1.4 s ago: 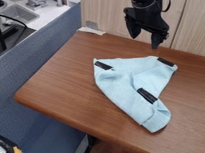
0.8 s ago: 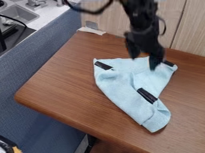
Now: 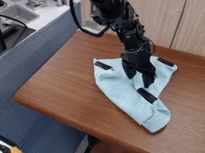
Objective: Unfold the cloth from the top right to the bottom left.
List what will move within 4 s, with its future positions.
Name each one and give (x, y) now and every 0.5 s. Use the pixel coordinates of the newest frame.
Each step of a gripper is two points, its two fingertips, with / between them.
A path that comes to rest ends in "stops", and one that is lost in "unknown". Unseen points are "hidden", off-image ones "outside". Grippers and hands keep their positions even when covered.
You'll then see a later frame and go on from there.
light blue cloth with black tape: (136, 87) (137, 89) (138, 89) (139, 86) (138, 86) (132, 92) (127, 96) stops
black robot gripper: (130, 79)/(146, 88) (136, 83)/(143, 87) (139, 81)/(143, 83) (140, 66)/(144, 68) (128, 61)/(131, 64) (100, 82)/(104, 84) (85, 100)/(89, 102) (88, 106)/(93, 108) (88, 108)/(98, 112)

